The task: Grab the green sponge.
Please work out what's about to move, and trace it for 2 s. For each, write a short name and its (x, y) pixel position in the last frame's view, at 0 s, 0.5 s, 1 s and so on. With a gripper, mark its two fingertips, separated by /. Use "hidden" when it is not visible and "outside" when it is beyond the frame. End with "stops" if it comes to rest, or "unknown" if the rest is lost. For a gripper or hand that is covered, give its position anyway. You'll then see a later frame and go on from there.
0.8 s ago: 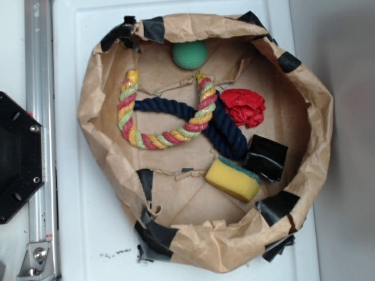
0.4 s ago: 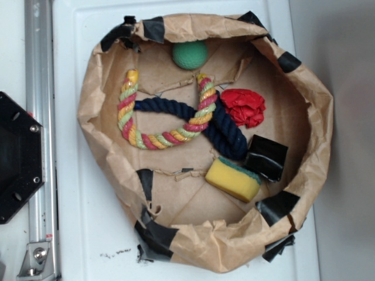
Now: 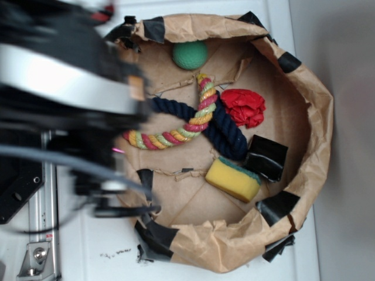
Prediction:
yellow and green sponge: (233, 179) (233, 179) (234, 181) (242, 186) (251, 187)
black box: (267, 158) (267, 158) (267, 160) (276, 160) (279, 166)
crumpled red paper: (244, 107) (244, 107) (246, 108) (260, 99) (264, 98)
navy blue rope: (202, 122) (202, 122) (204, 123) (216, 117) (220, 118)
multicolored rope: (166, 117) (166, 117) (166, 116) (173, 115) (177, 115)
black robot gripper: (120, 94)/(111, 149) (175, 108)/(166, 160) (211, 123)/(200, 171) (240, 125)/(230, 172) (253, 124)/(246, 170)

